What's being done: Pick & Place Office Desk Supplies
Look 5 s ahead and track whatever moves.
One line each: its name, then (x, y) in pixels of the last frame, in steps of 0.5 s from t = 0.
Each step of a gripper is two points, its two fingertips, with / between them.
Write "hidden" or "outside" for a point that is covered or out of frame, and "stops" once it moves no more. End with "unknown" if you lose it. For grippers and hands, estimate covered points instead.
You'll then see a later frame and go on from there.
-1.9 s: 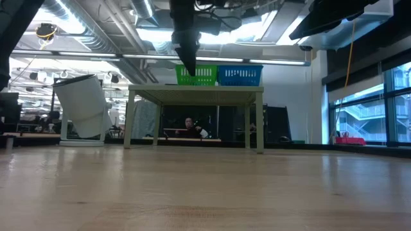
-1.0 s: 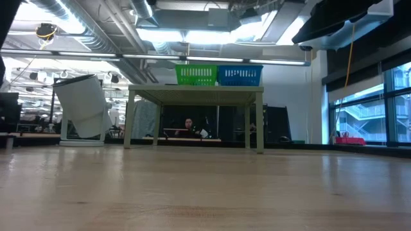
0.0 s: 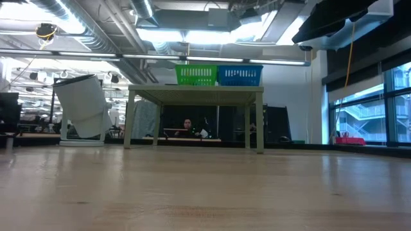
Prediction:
red plastic basket: hidden hidden hidden hidden hidden hidden (94, 50) (139, 17) (157, 8) (146, 42) (147, 61)
robot's left gripper: outside outside outside outside outside outside (97, 44)/(97, 44) (143, 8)/(143, 8) (158, 3)/(158, 3) (143, 41)/(143, 41) (142, 63)/(142, 63)

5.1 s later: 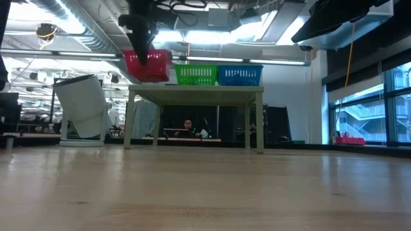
red plastic basket: (148, 65) (153, 68) (153, 68) (153, 68) (154, 68) (154, 68) (152, 68) (151, 67) (150, 69) (151, 71) (153, 72)
robot's left gripper: (144, 65)/(144, 65) (150, 68)/(150, 68) (151, 67)/(151, 67) (154, 68)/(154, 68) (153, 68)/(153, 68) (153, 68)/(153, 68) (151, 67)/(151, 67) (148, 67)/(148, 67) (145, 67)/(145, 67) (145, 74)/(145, 74) (150, 77)/(150, 77)
robot's right gripper: (301, 35)/(293, 42) (301, 35)/(293, 42) (301, 35)/(293, 42) (302, 35)/(293, 42) (302, 35)/(293, 42) (302, 36)/(293, 43) (304, 35)/(294, 43) (317, 31)/(301, 43) stops

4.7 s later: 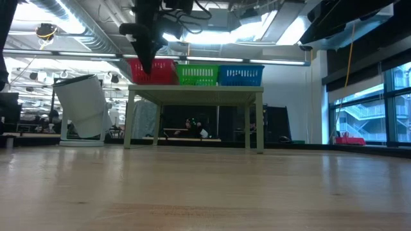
robot's left gripper: (148, 74)/(148, 74) (150, 78)/(150, 78) (150, 78)/(150, 78) (154, 77)/(153, 78) (154, 65)/(151, 66) (146, 34)/(146, 33) (149, 1)/outside (143, 40)/(142, 33) (126, 40)/(124, 32) (122, 45)/(119, 37) (120, 36)/(117, 28)

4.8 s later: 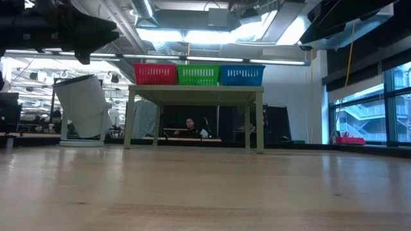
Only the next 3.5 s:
robot's right gripper: (320, 29)/(302, 42) (320, 29)/(302, 42) (317, 24)/(299, 38) outside/(283, 8) outside outside/(276, 5) outside outside/(327, 12)

